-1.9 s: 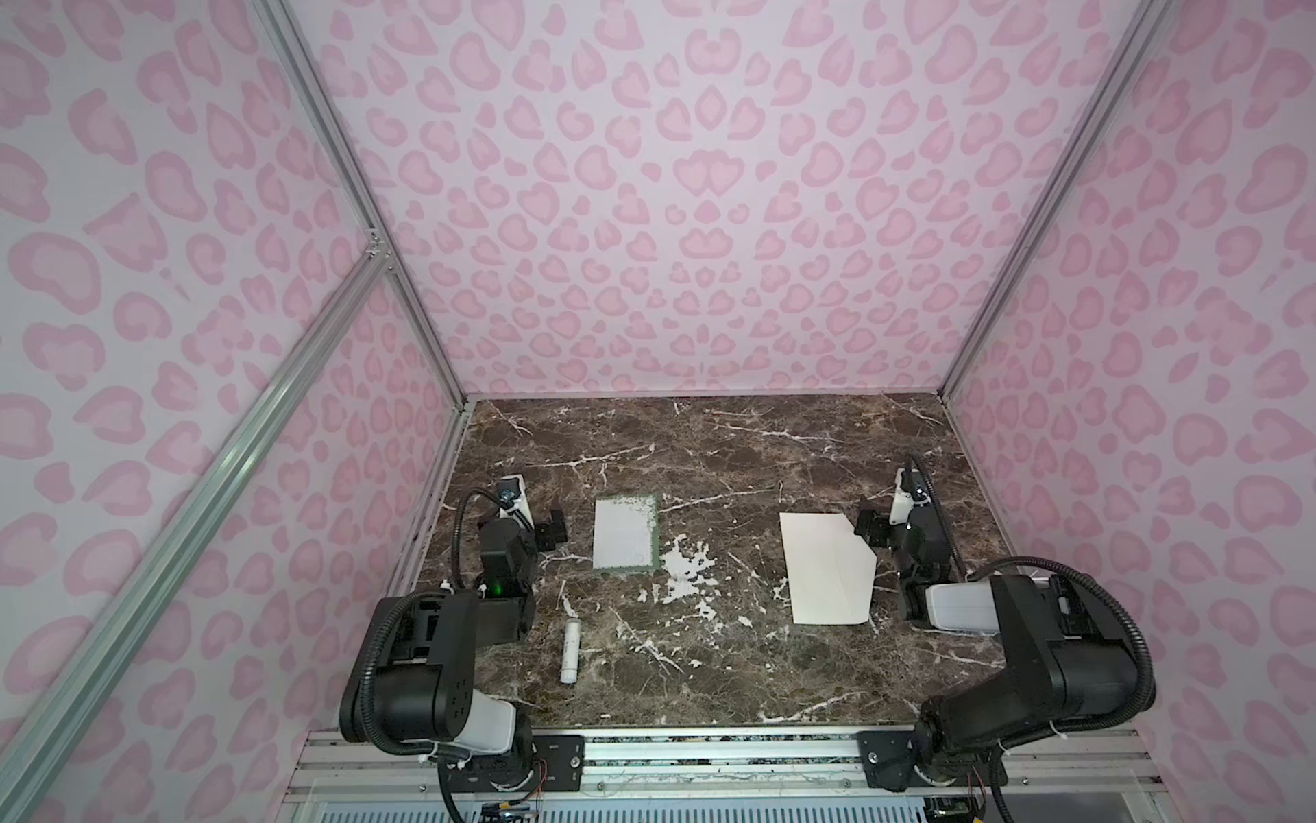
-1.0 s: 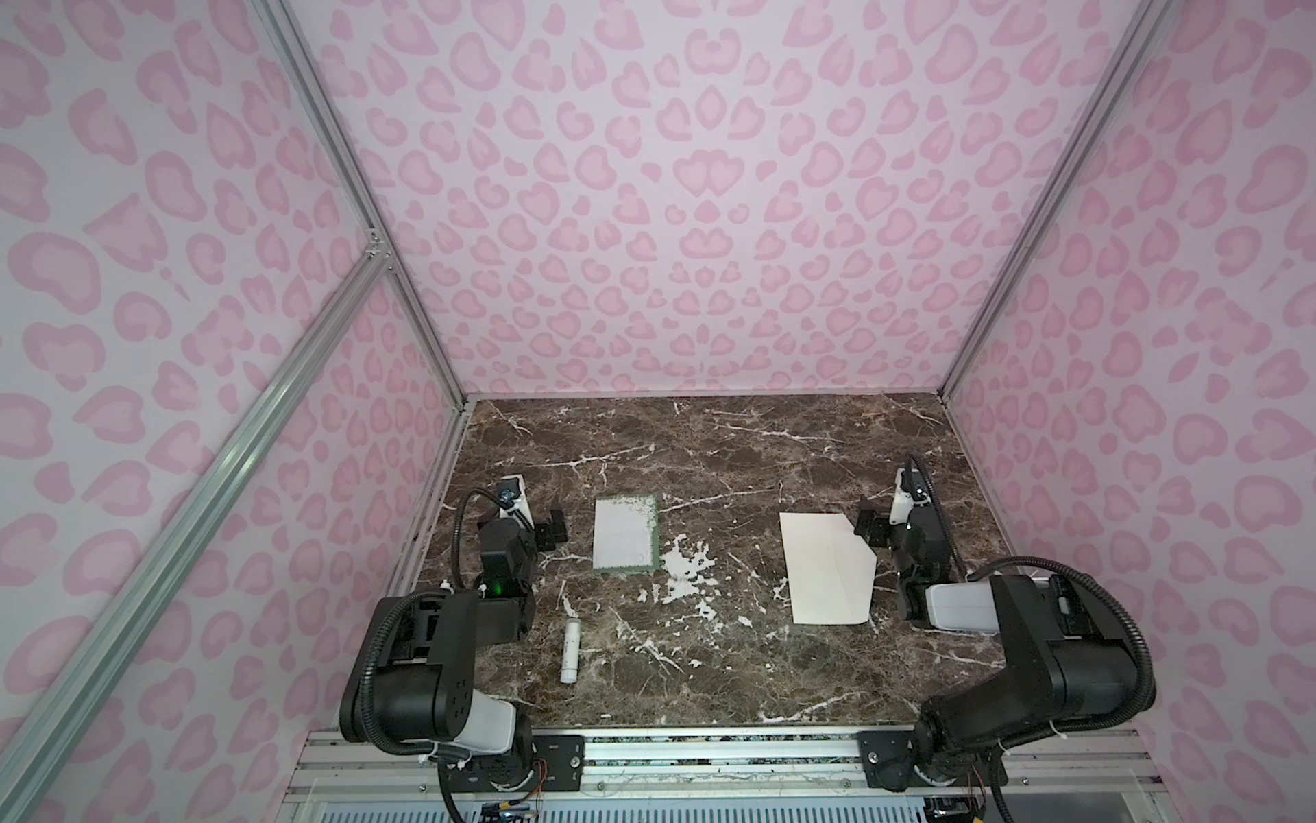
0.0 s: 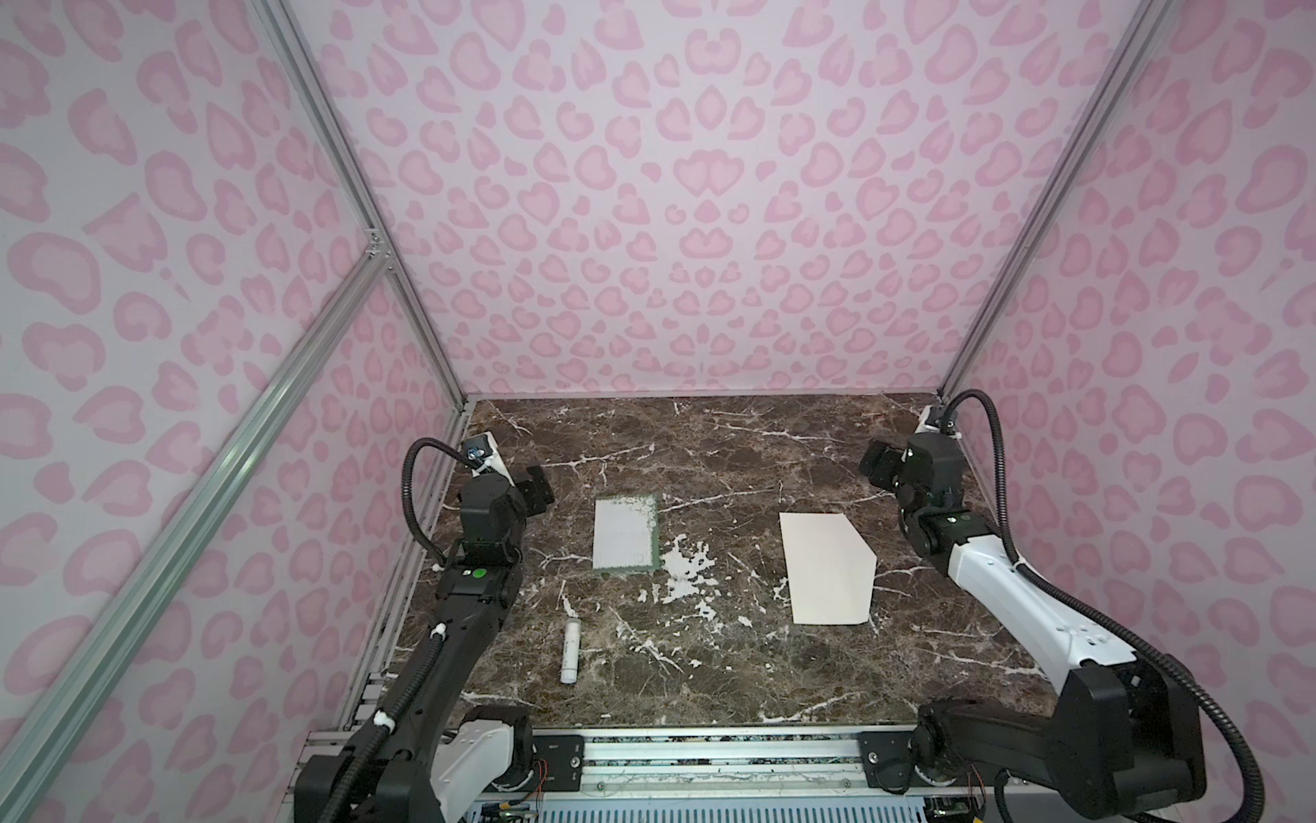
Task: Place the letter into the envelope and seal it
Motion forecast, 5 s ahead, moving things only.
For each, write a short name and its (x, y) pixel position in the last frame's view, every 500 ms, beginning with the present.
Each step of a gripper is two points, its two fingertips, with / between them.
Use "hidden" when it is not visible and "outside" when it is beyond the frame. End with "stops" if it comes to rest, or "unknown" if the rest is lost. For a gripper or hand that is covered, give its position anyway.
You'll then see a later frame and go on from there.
robot's left gripper: (490, 473)/(534, 459) (531, 525)/(569, 512) (583, 538)/(613, 524) (598, 542)/(627, 528) (605, 535)/(632, 522) (608, 538)/(632, 527) stops
robot's right gripper: (872, 442)/(920, 459) (771, 502)/(816, 508) (694, 540)/(733, 548) (655, 548)/(685, 561) (645, 548)/(669, 563) (643, 550)/(665, 567) (642, 551)/(663, 569) (641, 547)/(661, 565) (648, 546)/(662, 560) (651, 549)/(659, 557) (657, 552)/(658, 553)

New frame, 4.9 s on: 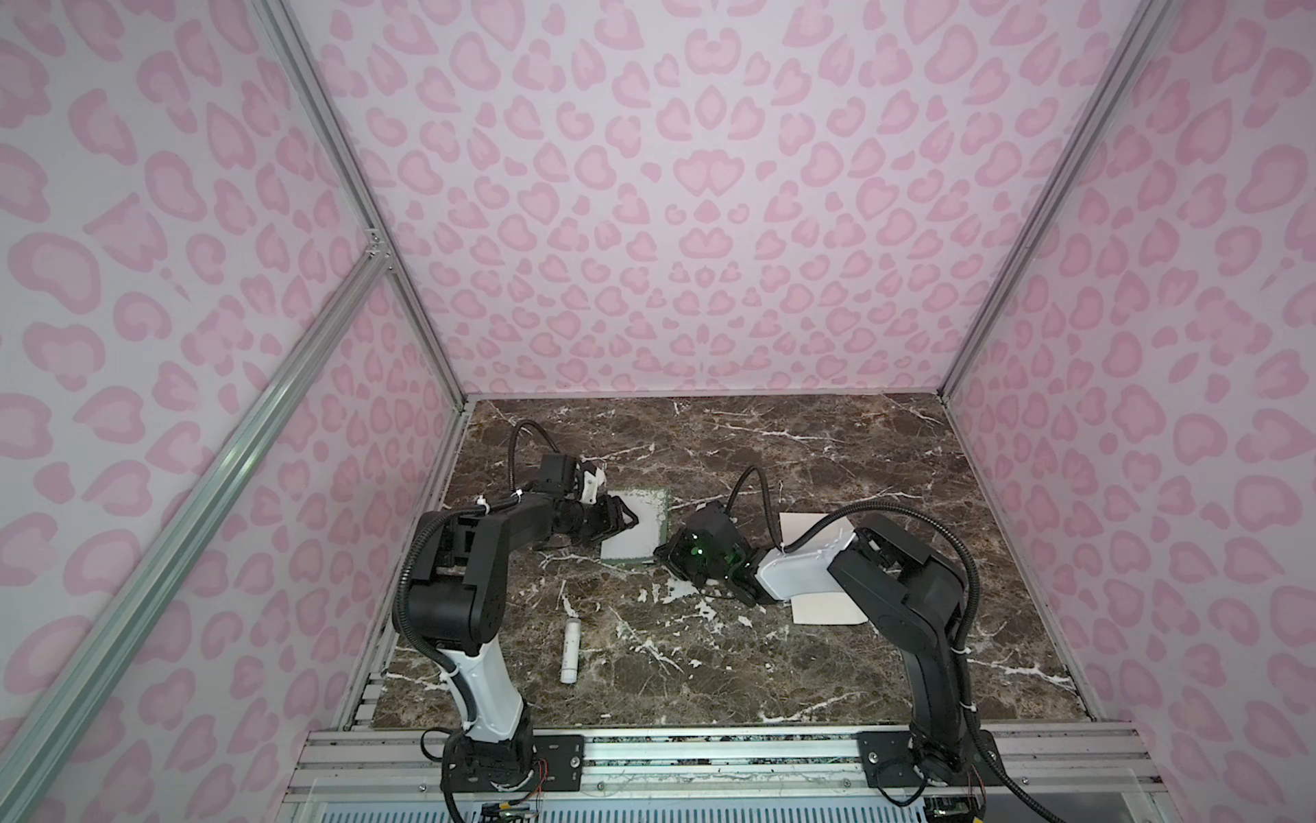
white letter with green border: (633, 527) (635, 527) (642, 528) (658, 534) (686, 524) (705, 507) (722, 508) (715, 531) (711, 548) stops
robot's left gripper: (617, 534)/(637, 524) (614, 535)/(636, 525) (605, 522)/(632, 511) (589, 526)/(619, 518) (579, 549)/(612, 544) (600, 538)/(634, 545) (610, 507)/(649, 532) (637, 520)/(669, 555) (654, 524)/(683, 559) (662, 525)/(684, 553) (677, 539)/(677, 539)
robot's right gripper: (656, 550)/(658, 553) (659, 553)/(660, 554) (665, 548)/(665, 548) (683, 560)/(683, 560) (706, 557)/(706, 557) (733, 536)/(734, 536) (780, 525)/(781, 525) (770, 548)/(771, 547) (768, 560)/(769, 559) stops

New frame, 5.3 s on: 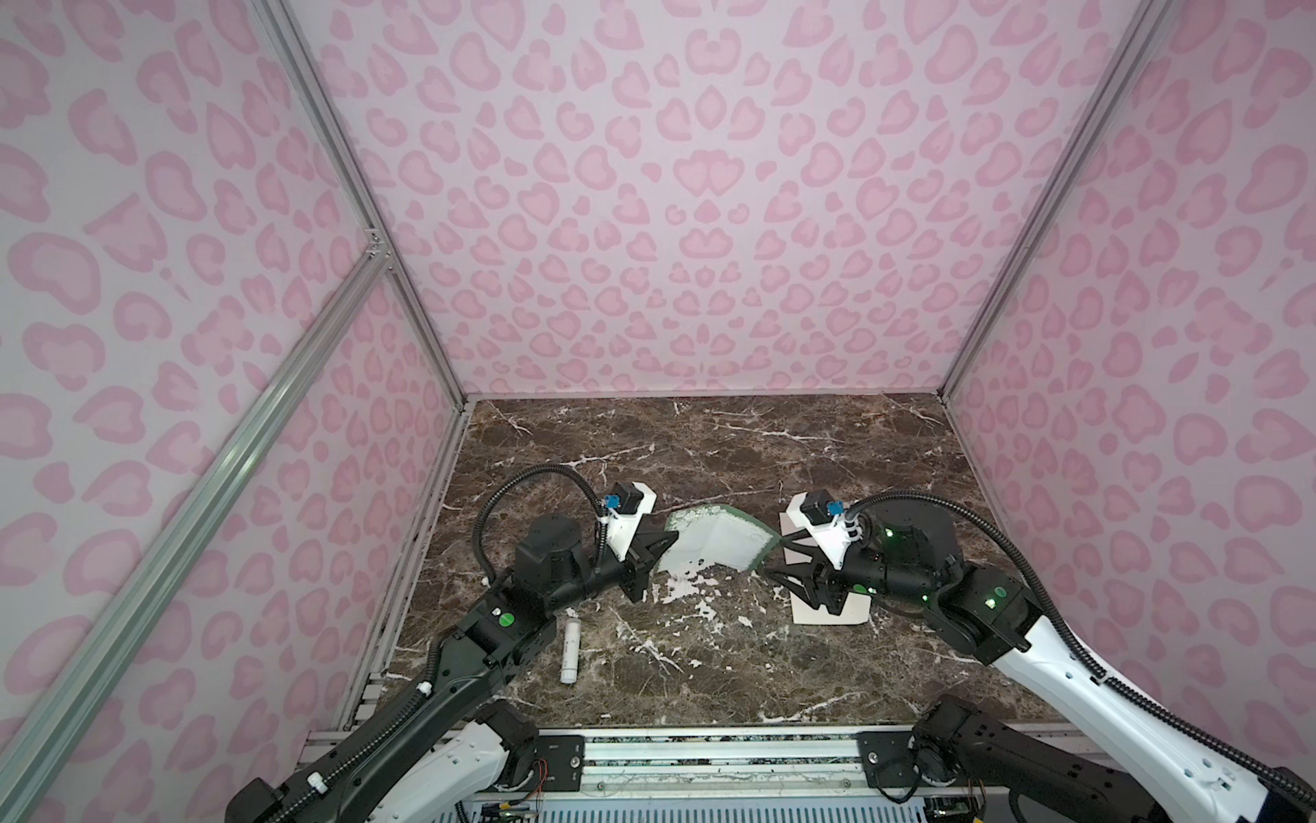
white letter with green border: (722, 537) (697, 508) (711, 521) (714, 535) (716, 533) (722, 535) (724, 536) (726, 537) (718, 538) (711, 541) (711, 549)
robot's right gripper: (766, 569)/(780, 543) (788, 532)/(805, 521) (792, 508)/(805, 505) (766, 521)/(775, 517) (785, 520)/(793, 517) (763, 530)/(770, 527) (768, 536)/(775, 530) (758, 540)/(767, 533) (746, 544)/(755, 536) (737, 544)/(746, 534) (728, 548)/(736, 540)

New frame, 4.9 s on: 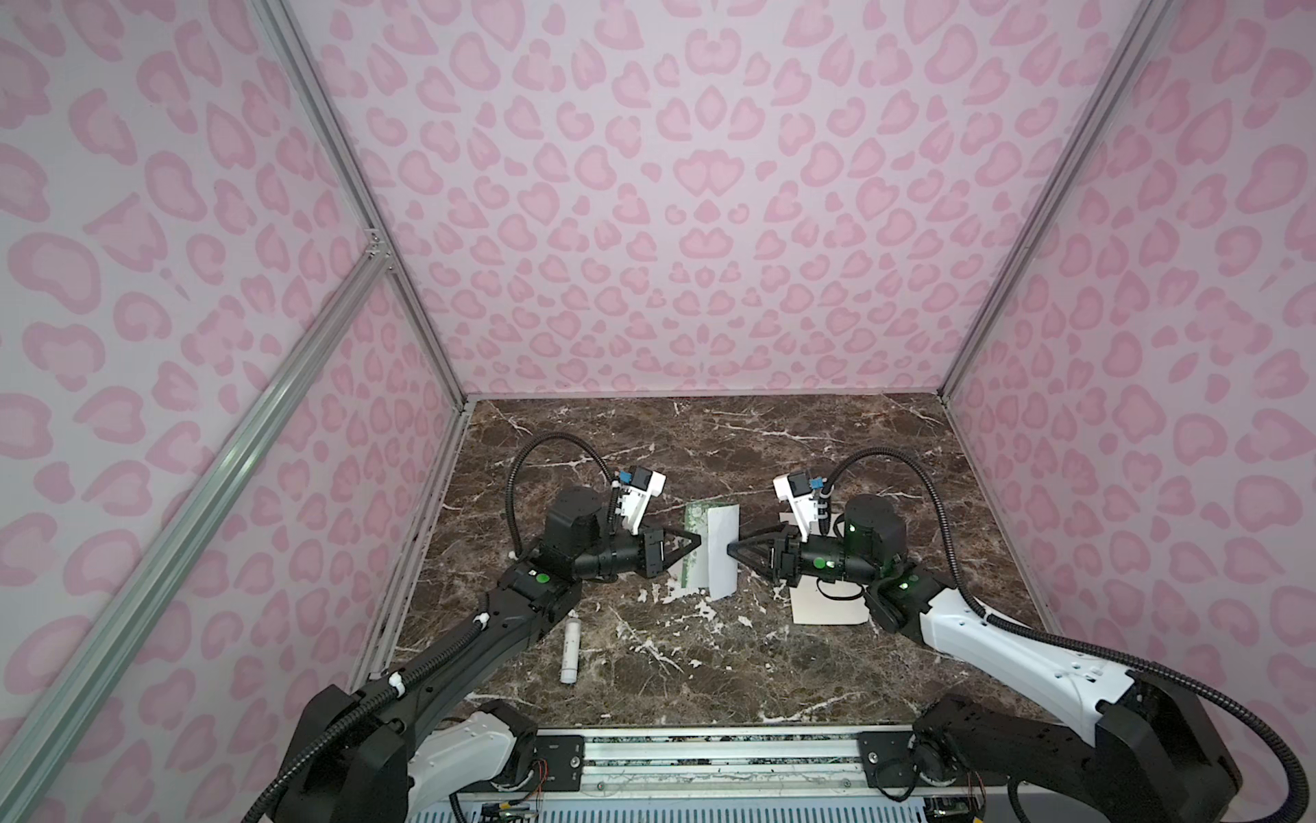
white letter with green border: (711, 549) (711, 549) (714, 549) (715, 547) (717, 548) (713, 564) (709, 586) (711, 605) (707, 615) (709, 632) (706, 619)
robot's left gripper: (700, 541)/(700, 541) (702, 540)/(702, 540) (702, 540)/(702, 540) (701, 540)/(701, 540) (672, 527)/(691, 538) (639, 530)/(665, 565) (678, 547)/(695, 588) (701, 574)/(709, 598) (711, 593)/(711, 593) stops
robot's right gripper: (729, 548)/(737, 539) (727, 546)/(733, 540) (723, 545)/(728, 539) (726, 542)/(728, 540) (736, 531)/(737, 530) (733, 548)/(733, 548) (718, 588)/(718, 587) (717, 600)/(717, 599) (712, 609)/(712, 608) (708, 621)/(708, 608) (702, 615)/(701, 606)

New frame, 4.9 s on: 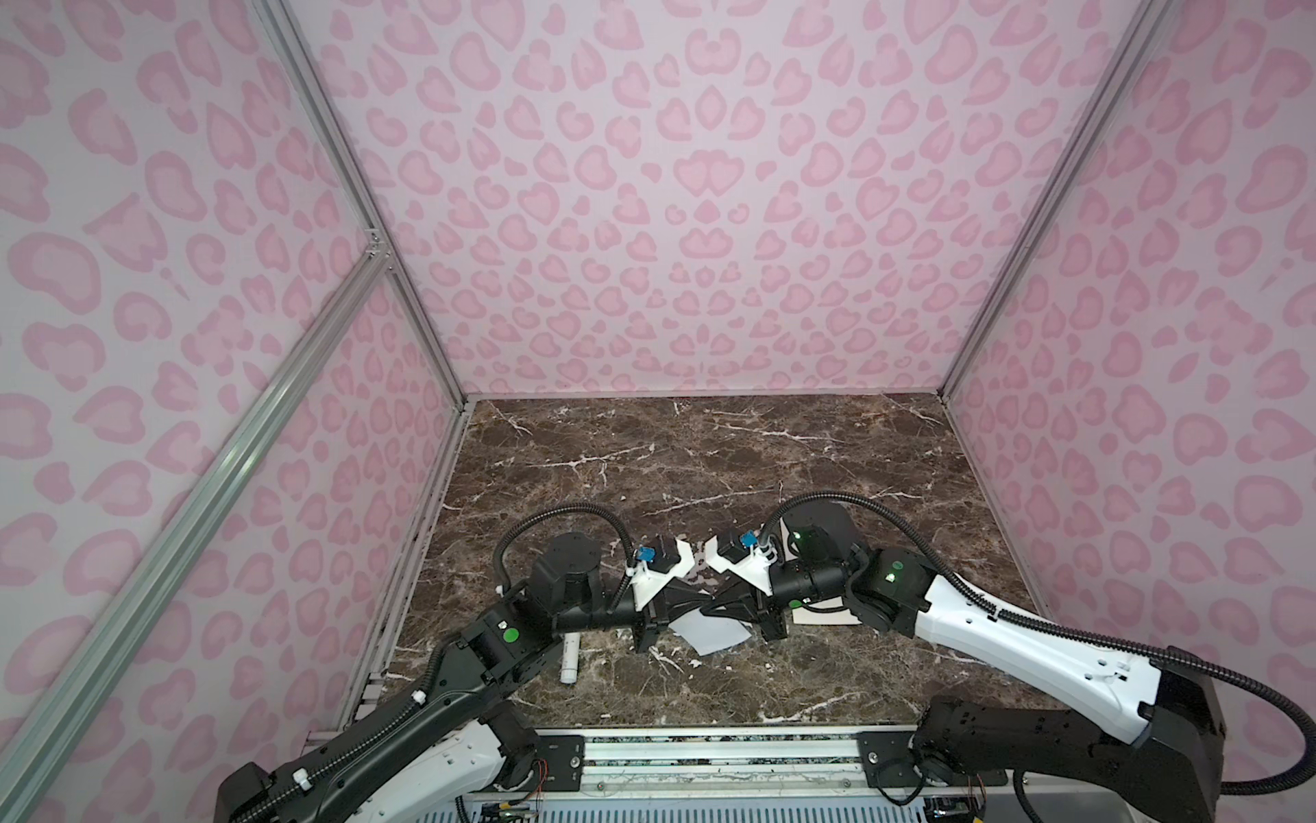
white letter with green border: (707, 621) (699, 611) (691, 605) (687, 601) (687, 601) (686, 601) (684, 601) (683, 599) (674, 587) (656, 564) (635, 533)
robot's left gripper: (710, 598)/(710, 598) (701, 589)/(701, 589) (693, 581)/(693, 581) (688, 577)/(688, 577) (686, 574)/(686, 574) (687, 573)/(687, 573) (692, 580)/(692, 580) (688, 576)/(688, 576) (677, 563)/(677, 563) (656, 537)/(656, 537) (621, 506)/(621, 506)
robot's right gripper: (702, 611)/(702, 610) (705, 610)/(705, 609) (708, 609)/(708, 608) (715, 606)/(715, 604) (720, 609)/(720, 605) (722, 612)/(722, 597) (699, 595)/(699, 570) (699, 603)/(698, 594) (722, 610)/(725, 593) (740, 585)/(749, 565) (749, 556)/(762, 538)

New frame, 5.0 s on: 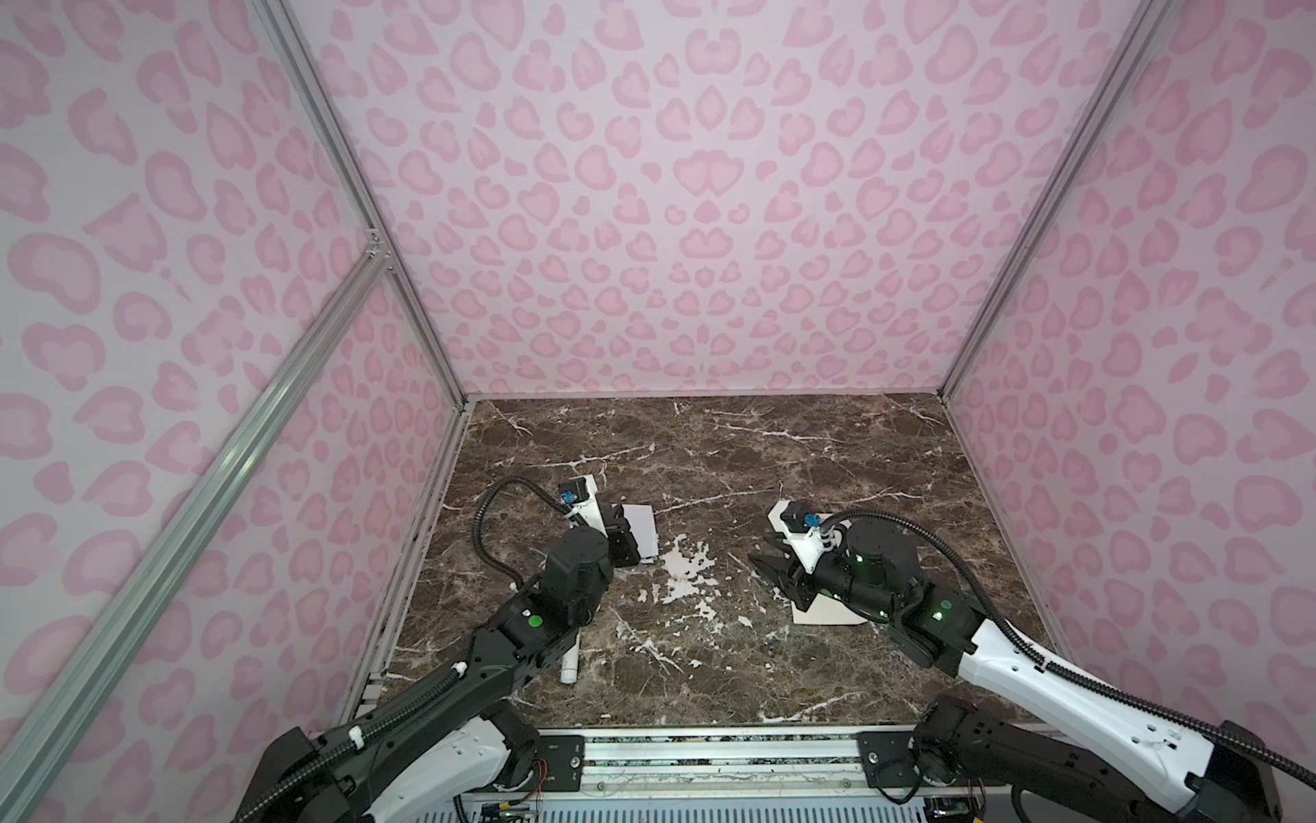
robot's left gripper: (621, 506)/(621, 506) (615, 506)/(615, 506) (612, 520)/(612, 520) (601, 543)/(613, 527) (584, 554)/(607, 523) (570, 557)/(597, 525) (575, 538)/(609, 514) (604, 518)/(642, 507) (627, 516)/(664, 516) (676, 539)/(704, 547) (716, 537)/(741, 549)
robot's right gripper: (749, 556)/(762, 538) (757, 552)/(771, 534) (759, 552)/(773, 535) (759, 556)/(773, 538) (759, 557)/(773, 540) (758, 557)/(773, 540) (760, 554)/(775, 538) (779, 534)/(799, 522) (840, 519)/(863, 523) (868, 554)/(891, 567) (862, 573)/(883, 588)

